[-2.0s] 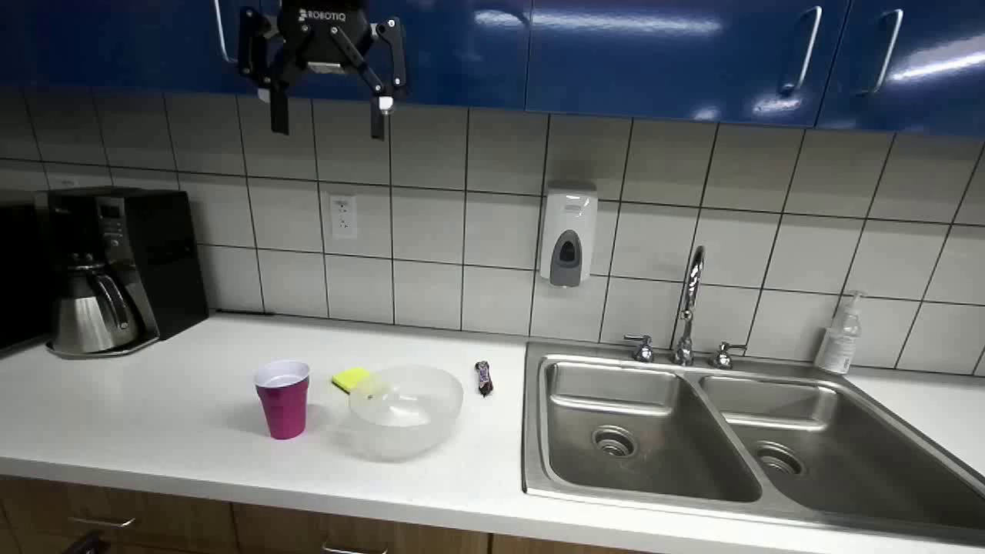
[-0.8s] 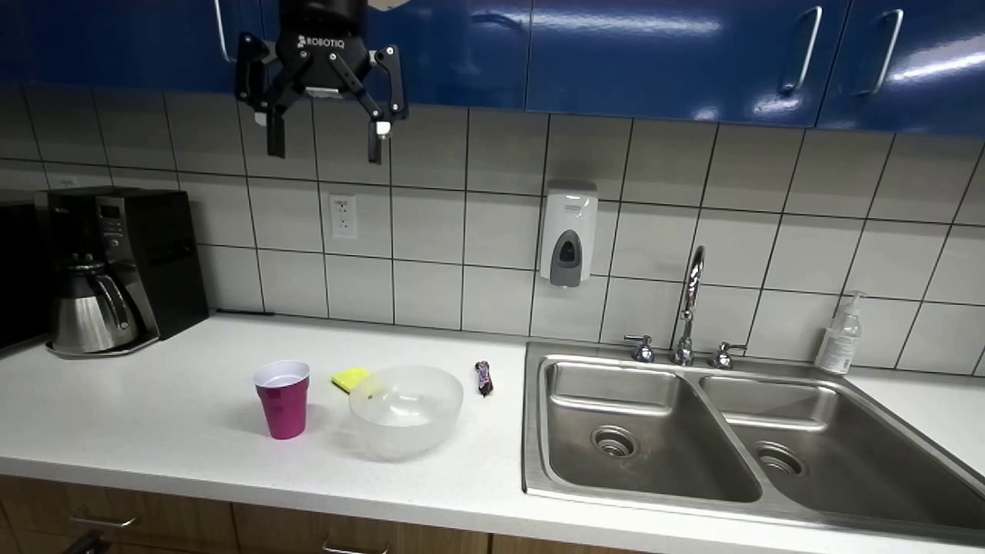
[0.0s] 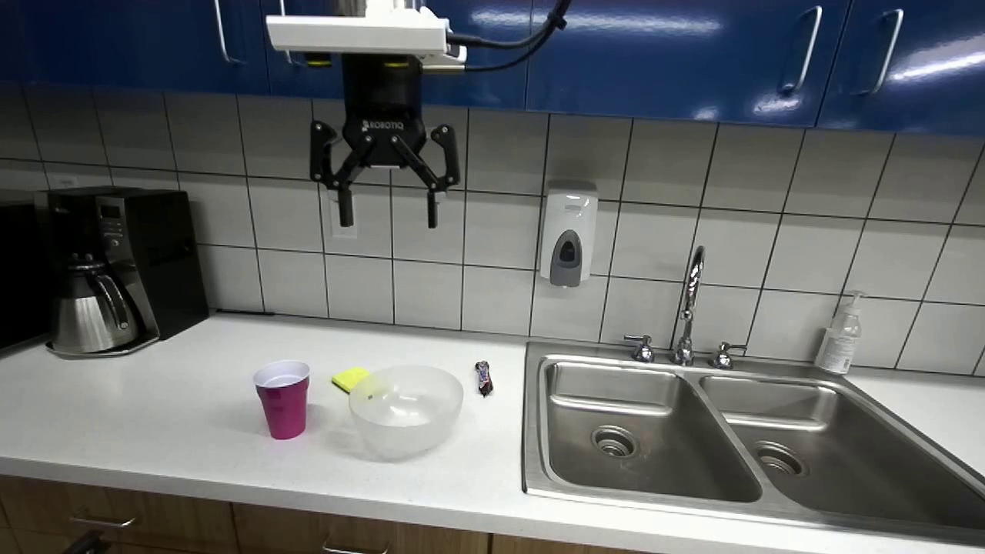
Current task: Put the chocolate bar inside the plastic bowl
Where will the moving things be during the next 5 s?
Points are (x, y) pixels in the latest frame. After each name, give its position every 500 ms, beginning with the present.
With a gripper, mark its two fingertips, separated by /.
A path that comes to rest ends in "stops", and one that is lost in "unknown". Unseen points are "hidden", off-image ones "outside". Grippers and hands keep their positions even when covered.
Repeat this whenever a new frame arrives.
gripper: (434, 227)/(354, 227) (477, 273)/(406, 276) (501, 306)/(437, 307) (513, 321)/(452, 320) (499, 332)/(441, 331) (502, 349)/(447, 349) (518, 355)/(467, 357) (518, 360)/(471, 365) (532, 360)/(488, 369) stops

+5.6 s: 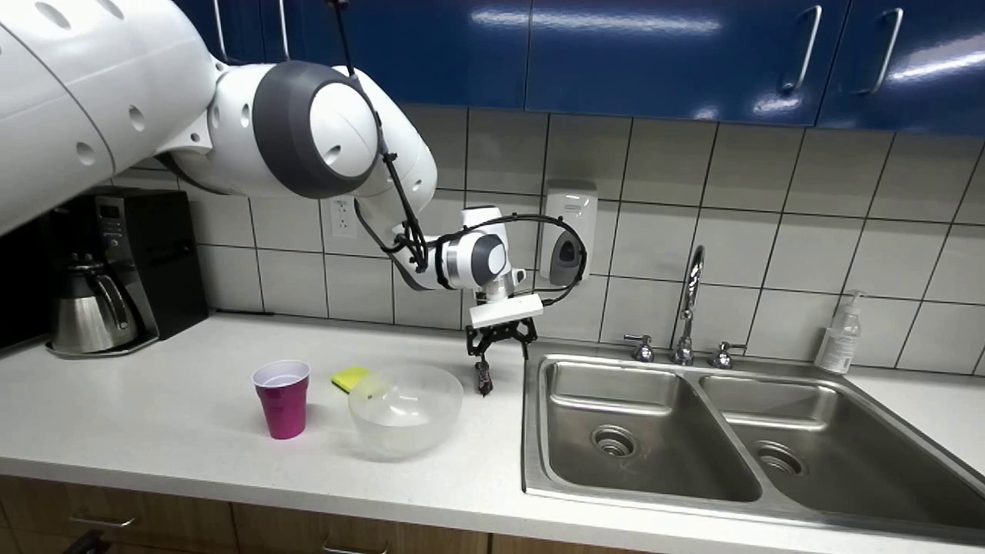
chocolate bar: (483, 377) (483, 377) (483, 377) (483, 377) (483, 377) (482, 375) (479, 372) (483, 362) (491, 347) (491, 335) (483, 337)
gripper: (524, 359)/(487, 370) (512, 362)/(476, 372) (507, 368)/(471, 376) (506, 372)/(470, 380) (500, 379)/(471, 385) (482, 392)/(469, 393) (482, 391)/(471, 391) (492, 373)/(482, 374) (498, 359)/(487, 360) (498, 347)/(487, 348) (490, 351)/(479, 352)

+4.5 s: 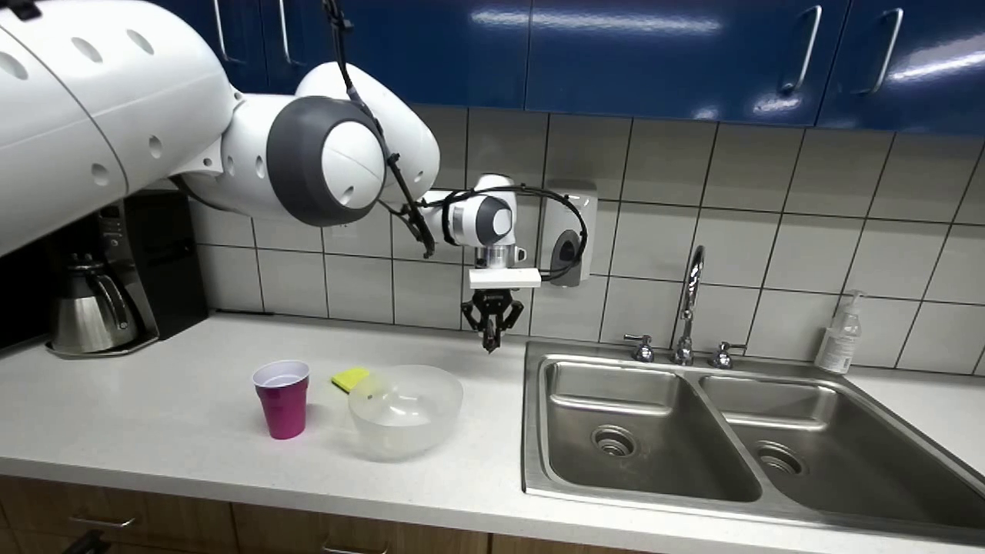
chocolate bar: (491, 334) (483, 338) (474, 349) (461, 356) (443, 368) (433, 383) (423, 405) (416, 422) stops
gripper: (497, 347)/(487, 348) (490, 352)/(479, 352) (481, 364)/(468, 364) (468, 370)/(455, 370) (452, 383)/(438, 384) (443, 396)/(429, 397) (436, 401)/(423, 403) (440, 405)/(412, 411) (457, 389)/(411, 400) (458, 371)/(410, 383) (437, 362)/(384, 372)

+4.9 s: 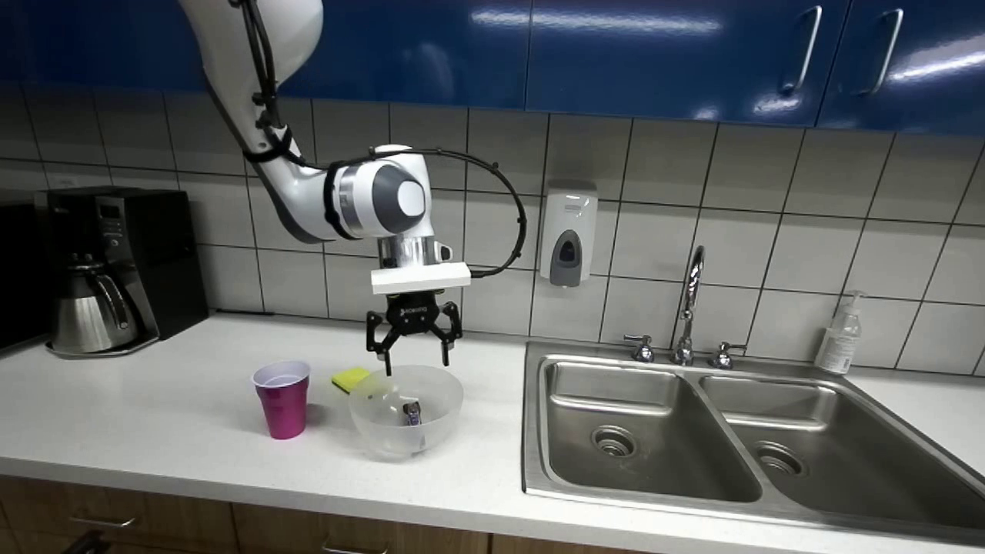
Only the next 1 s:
gripper: (444, 365)/(392, 375) (416, 350)/(359, 358) (377, 341)/(314, 350)

